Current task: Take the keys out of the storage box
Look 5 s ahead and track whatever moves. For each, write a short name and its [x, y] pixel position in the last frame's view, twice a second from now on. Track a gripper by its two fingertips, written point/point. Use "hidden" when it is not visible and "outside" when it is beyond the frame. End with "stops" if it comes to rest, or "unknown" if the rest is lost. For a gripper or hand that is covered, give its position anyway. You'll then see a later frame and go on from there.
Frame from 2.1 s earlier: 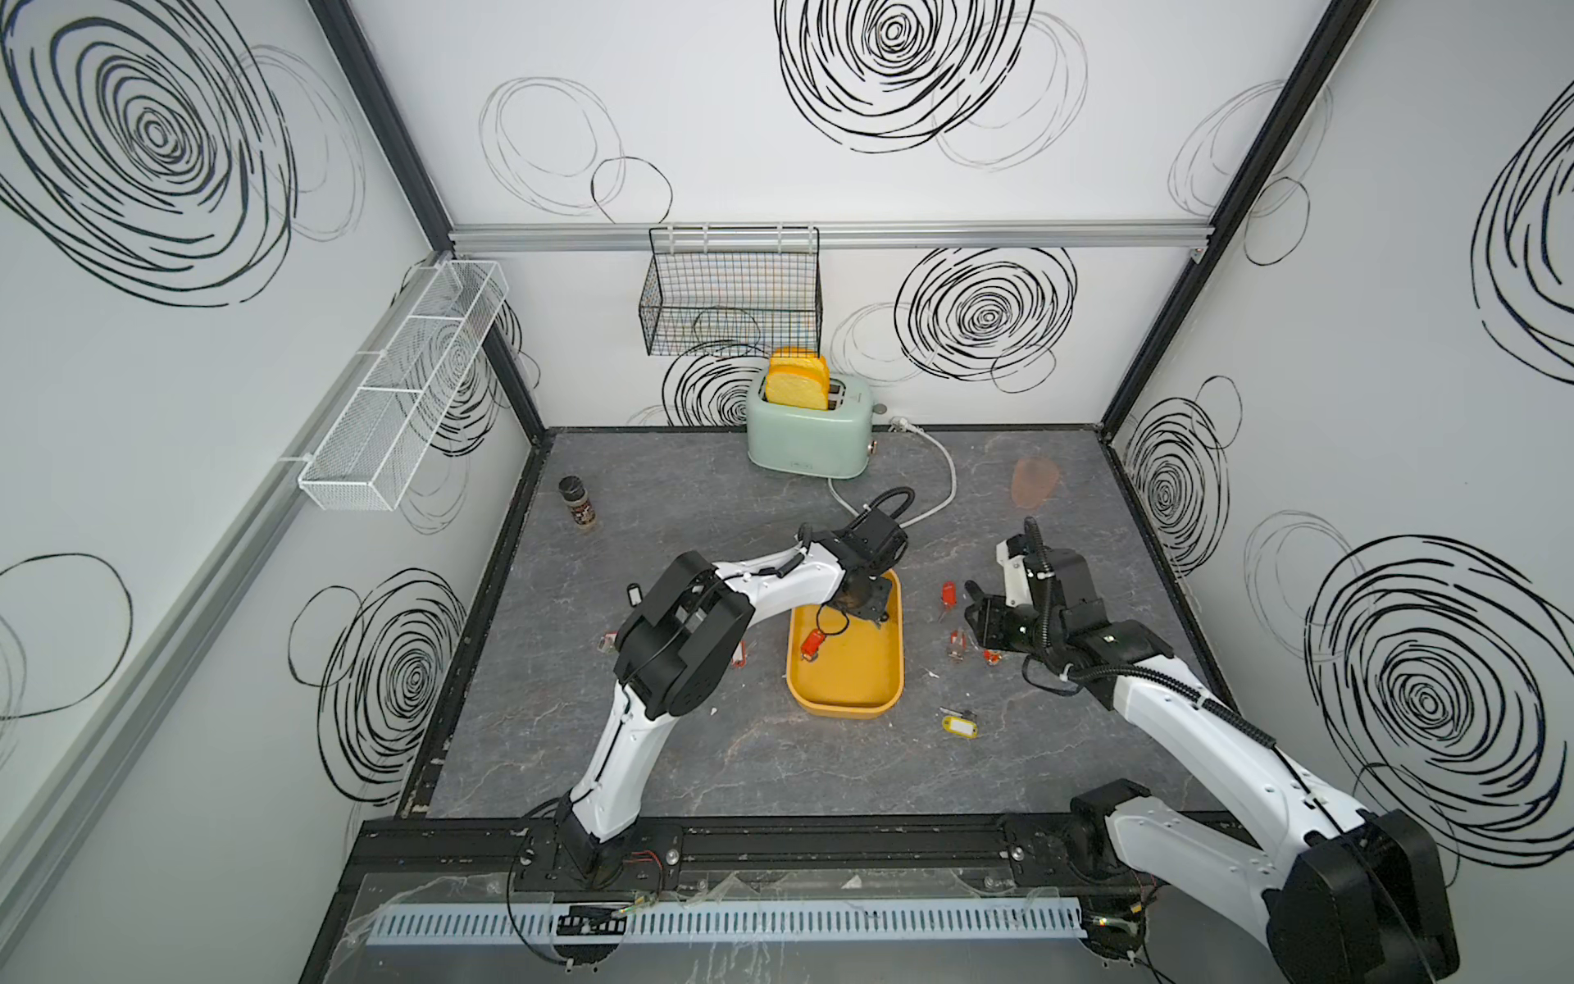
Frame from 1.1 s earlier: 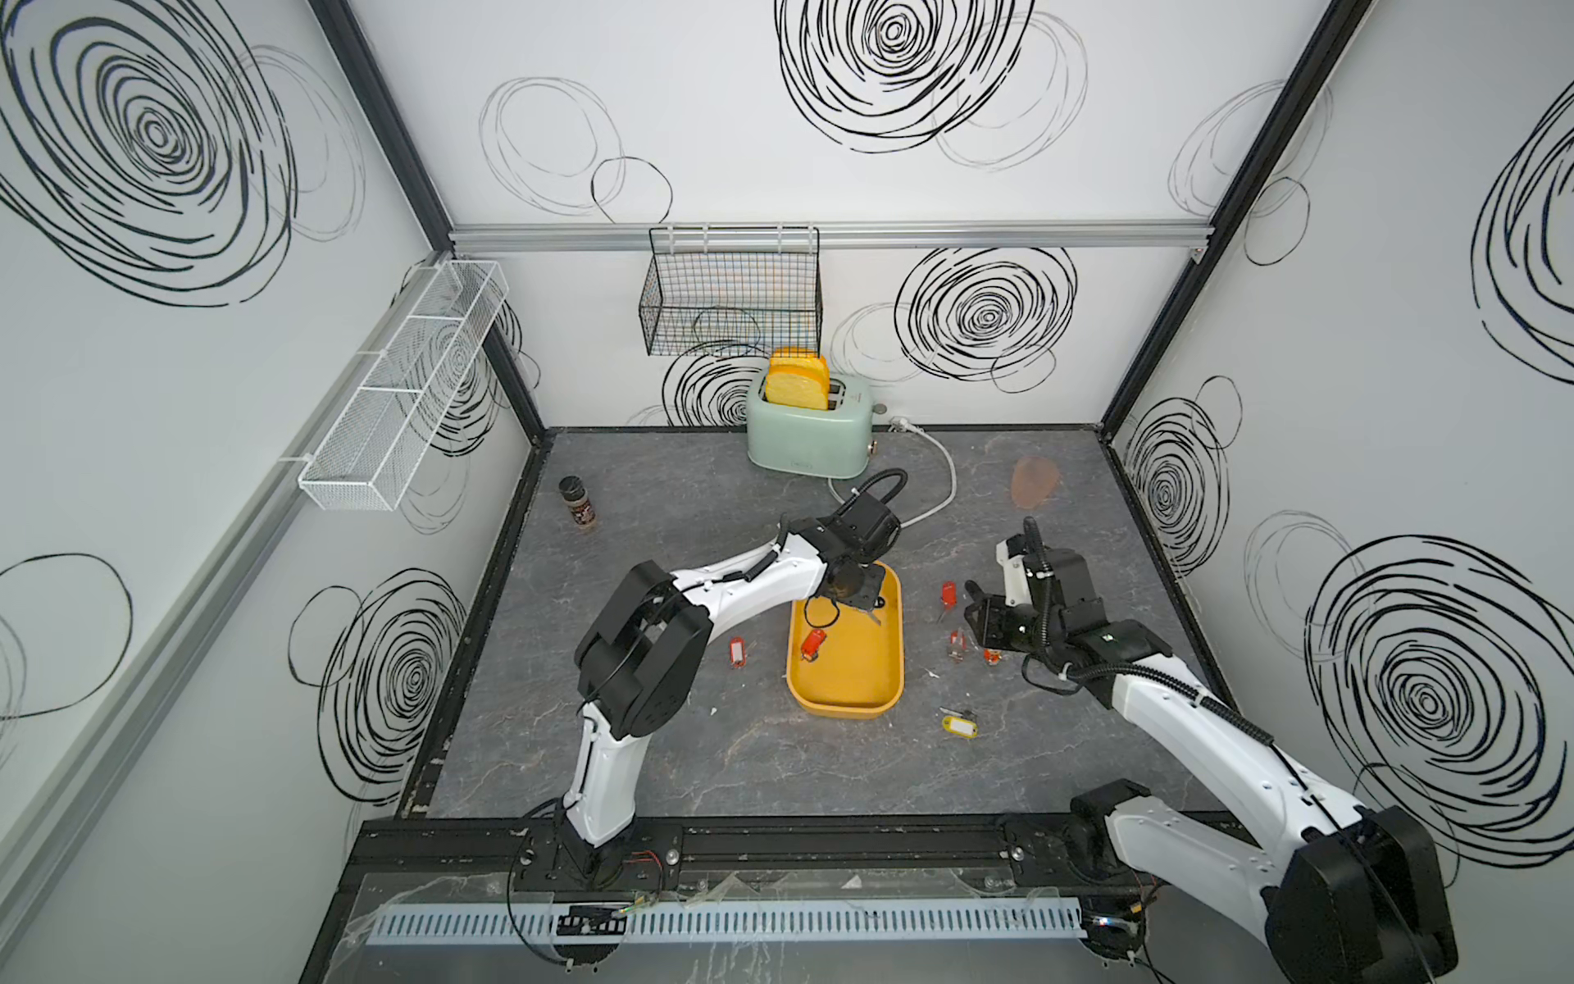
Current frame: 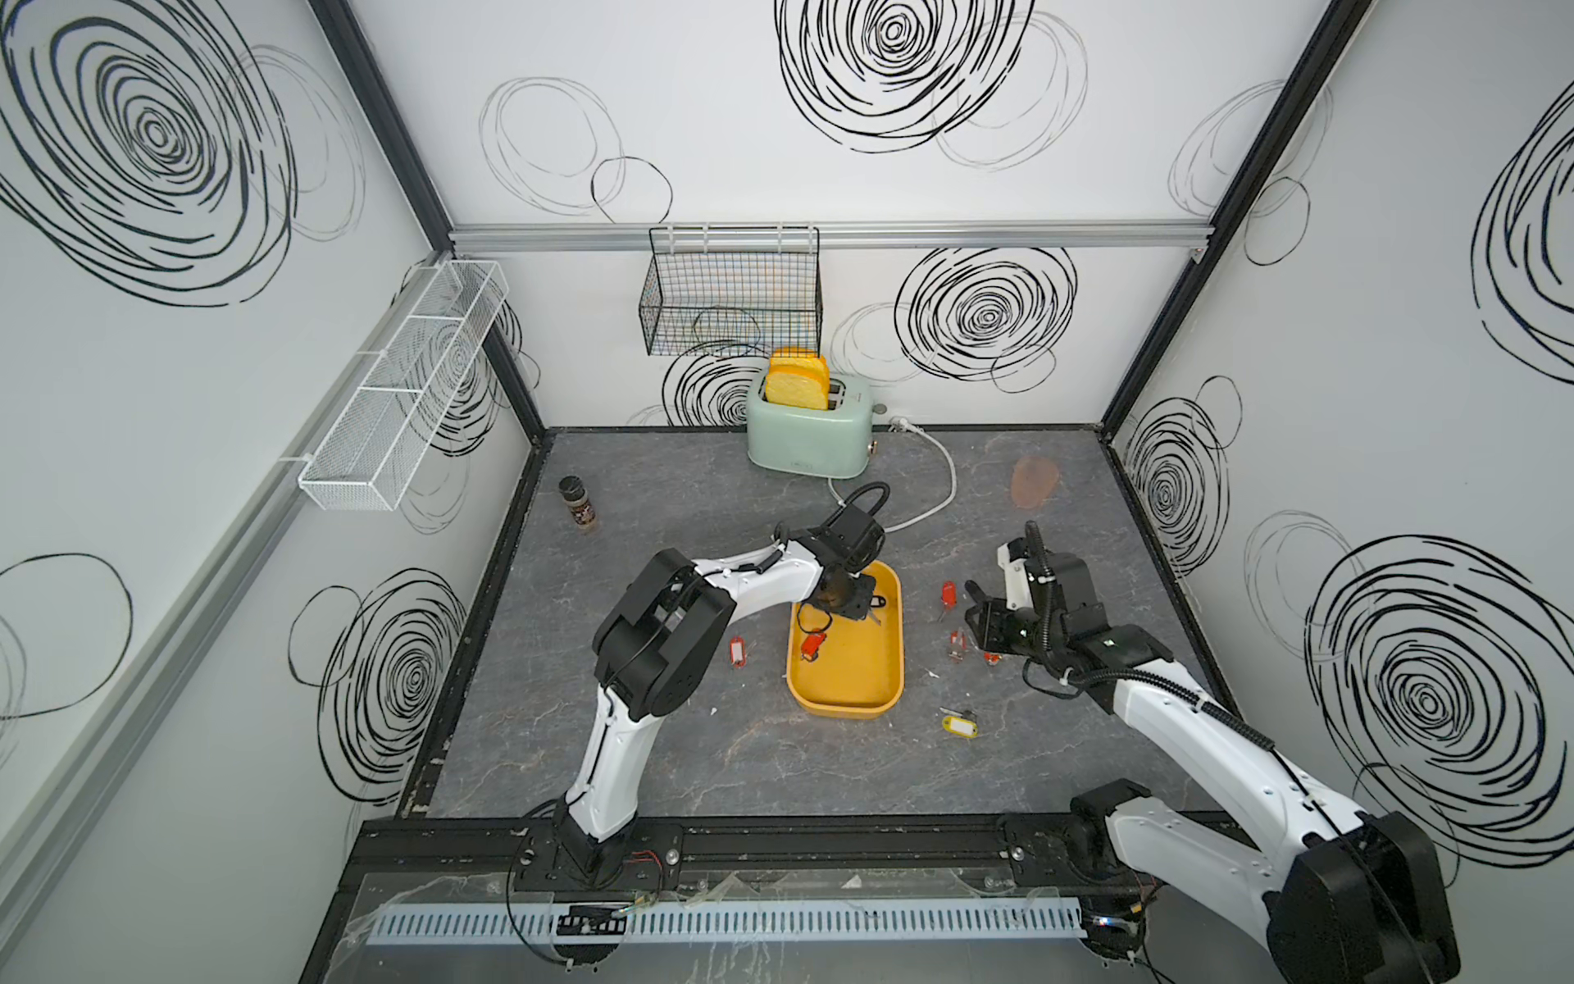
left gripper: [861, 620]/[873, 598] [868, 613]/[878, 593] [871, 613]/[880, 593] [873, 613]/[881, 593] [876, 613]/[883, 593] [871, 613]/[880, 593] [878, 610]/[883, 600] [868, 600]/[873, 590] [780, 611]/[785, 601] [677, 633]/[683, 623] [644, 662]/[653, 652]
right gripper: [976, 645]/[964, 613] [976, 645]/[964, 613] [976, 645]/[964, 613] [976, 645]/[964, 613] [976, 645]/[964, 613] [976, 645]/[964, 613] [976, 645]/[964, 613] [974, 645]/[962, 613] [958, 646]/[944, 616] stops

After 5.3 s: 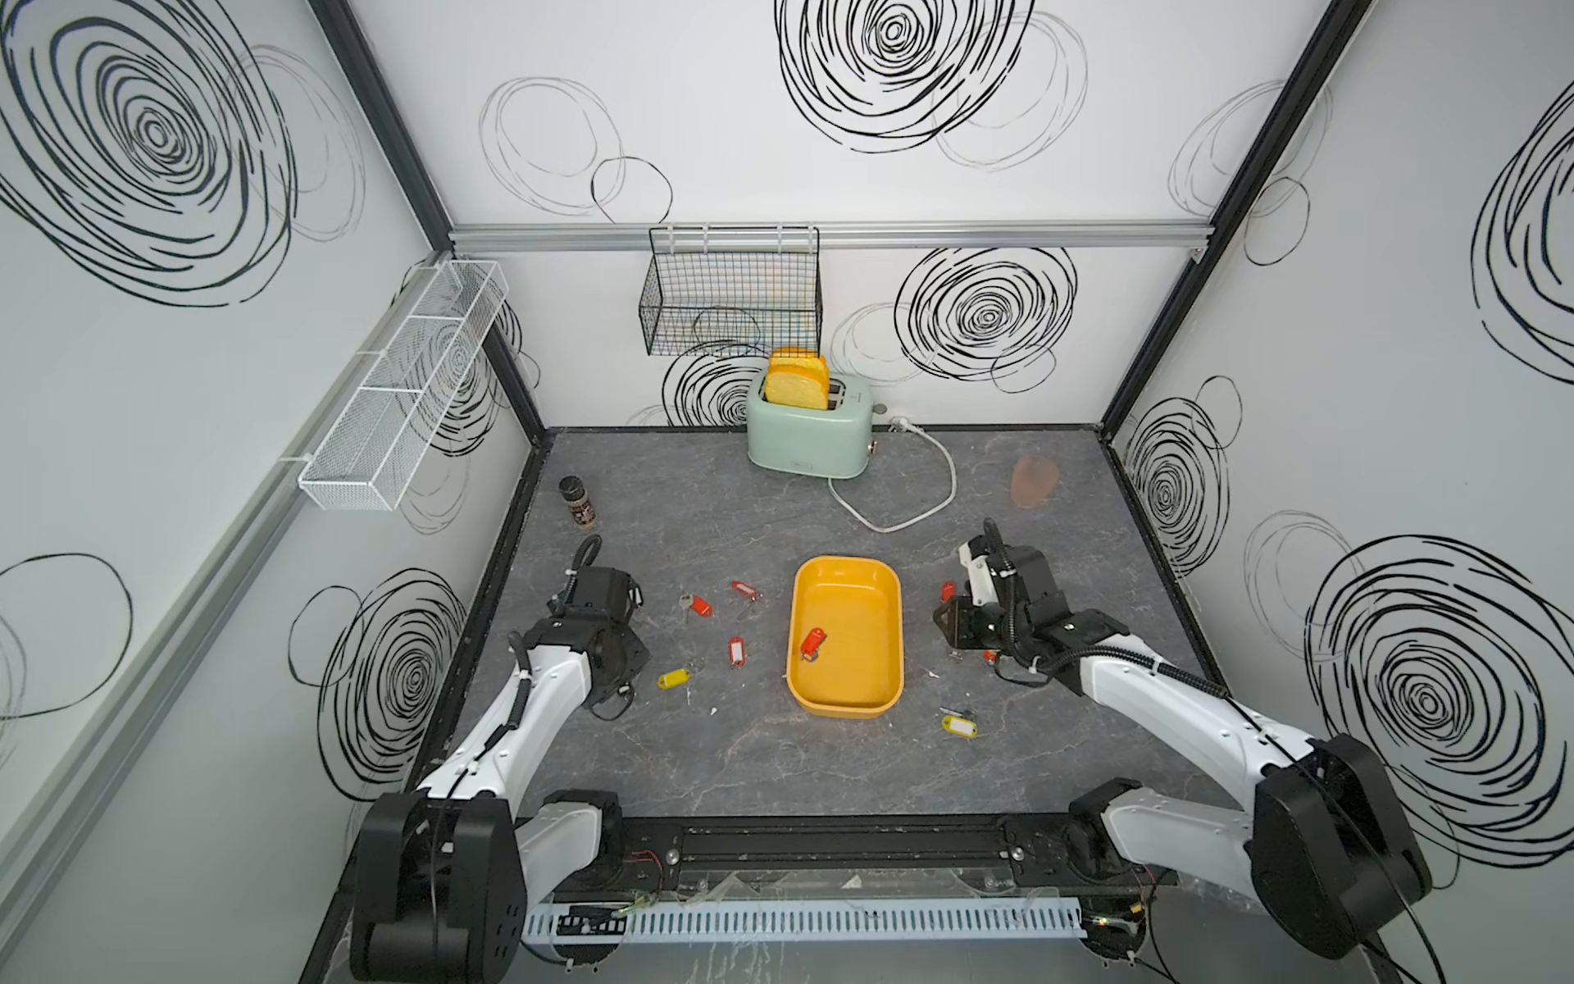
key with red tag: [812, 642] [812, 642] [812, 642] hidden hidden [812, 622] hidden hidden hidden [809, 610] hidden
left gripper: [625, 679]/[634, 669] [634, 668]/[658, 648] [663, 656]/[681, 639] stops
right gripper: [947, 647]/[932, 615] [913, 631]/[893, 603] [840, 655]/[824, 636] [817, 660]/[804, 643] [817, 656]/[804, 636] [831, 647]/[817, 620] [817, 654]/[802, 632] [811, 646]/[798, 622] [809, 639]/[798, 615] stops

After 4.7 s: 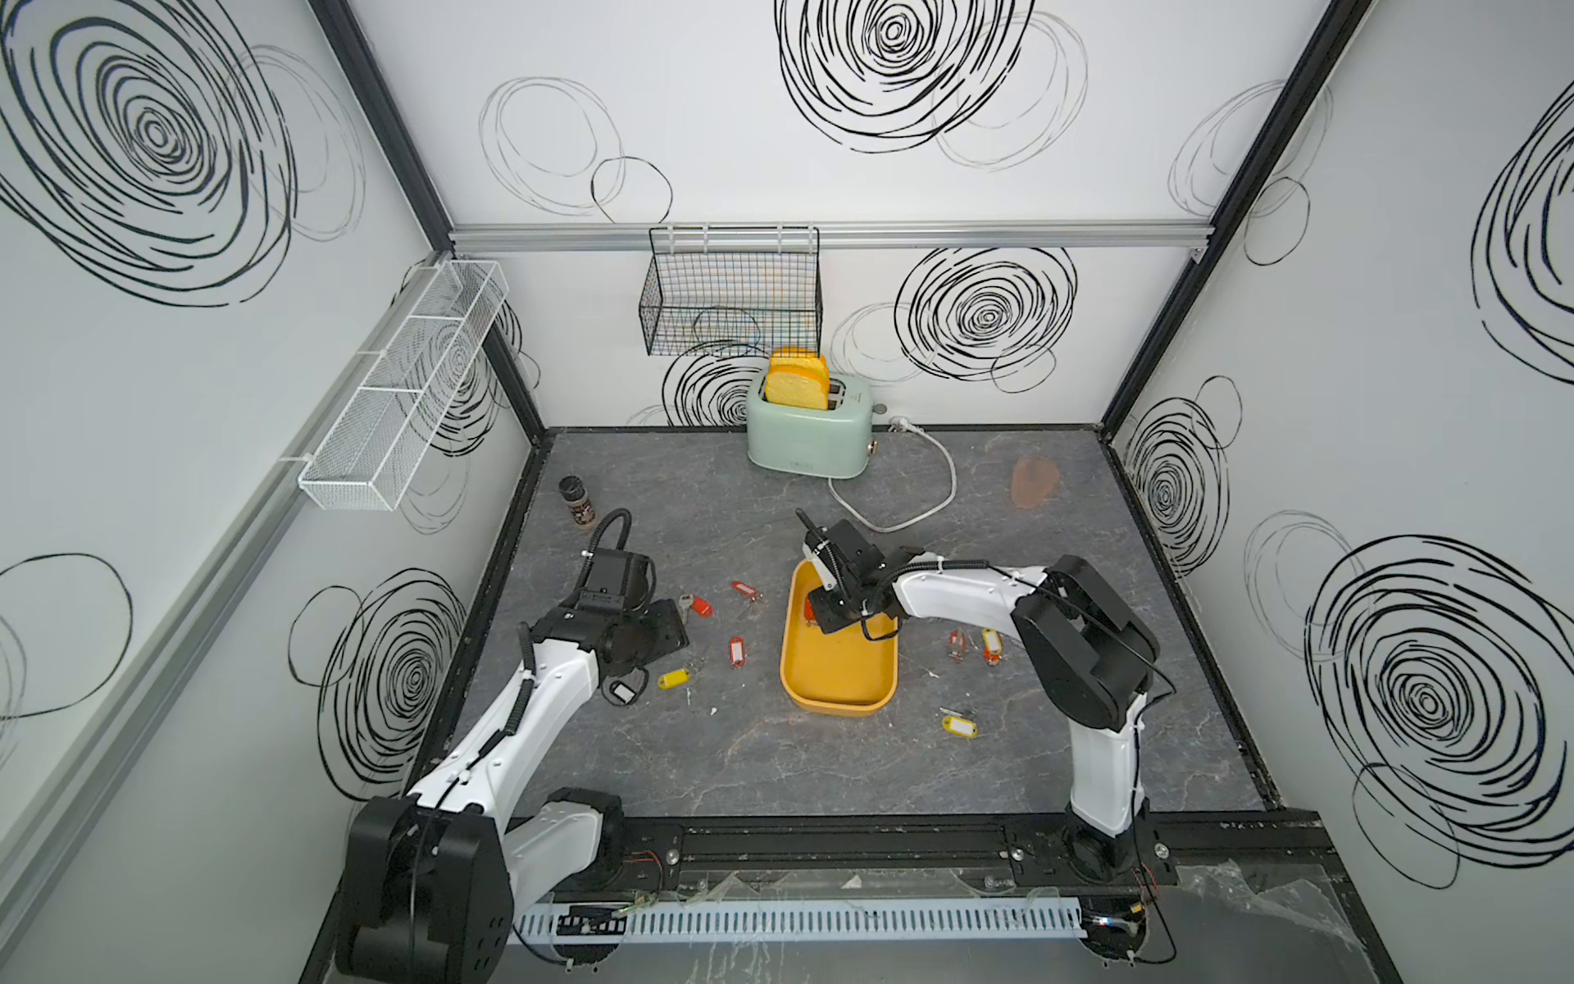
key with red tag: [809, 610] hidden hidden hidden hidden hidden hidden hidden hidden [1016, 708] [1016, 708]
left gripper: [671, 654]/[686, 637] [671, 654]/[686, 637] [674, 654]/[689, 637] [691, 652]/[701, 630] [751, 658]/[765, 636] [793, 662]/[810, 641] [792, 652]/[807, 630] [769, 628]/[777, 600] [745, 605]/[746, 569] [704, 570]/[700, 530] [682, 586]/[676, 546]
right gripper: [821, 630]/[809, 603] [807, 635]/[797, 610] [802, 625]/[794, 610] [821, 622]/[814, 608] [904, 621]/[899, 608] [974, 640]/[970, 627] [1003, 658]/[1004, 642] [1003, 631]/[1010, 606] [1003, 604]/[1017, 570] [1006, 584]/[1022, 546] [1012, 594]/[1027, 556]

